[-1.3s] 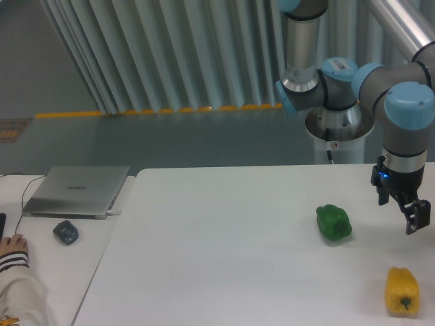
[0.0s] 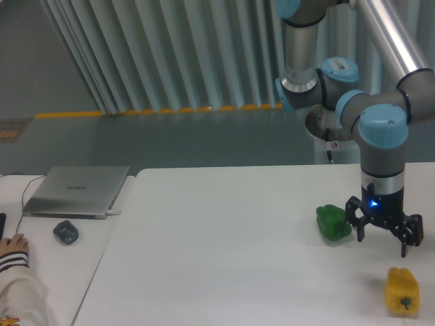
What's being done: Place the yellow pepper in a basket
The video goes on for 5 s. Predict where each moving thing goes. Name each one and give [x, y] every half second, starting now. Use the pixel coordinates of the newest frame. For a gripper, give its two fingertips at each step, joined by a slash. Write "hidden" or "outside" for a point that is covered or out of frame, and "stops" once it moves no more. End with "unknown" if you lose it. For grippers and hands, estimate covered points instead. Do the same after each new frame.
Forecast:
yellow bell pepper: [402, 291] [402, 291] [402, 291] [402, 291] [402, 291] [401, 292] [401, 289] [406, 271] [411, 253] hidden hidden
gripper: [402, 256]/[361, 244] [412, 263]/[368, 256] outside/[389, 266] [432, 281]/[386, 276] [423, 285]/[378, 280] [425, 290]/[380, 285] [418, 293]/[386, 289] [416, 283]/[392, 279] [425, 255]/[405, 245] outside/[428, 224] outside

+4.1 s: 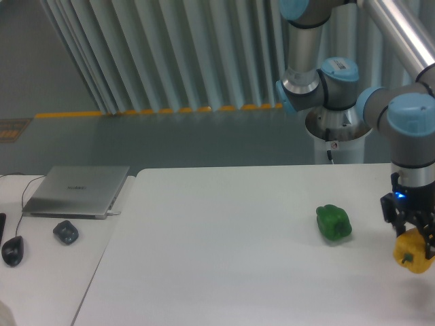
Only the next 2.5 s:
gripper: [428, 253]/[408, 243] outside/[433, 223] outside outside outside outside

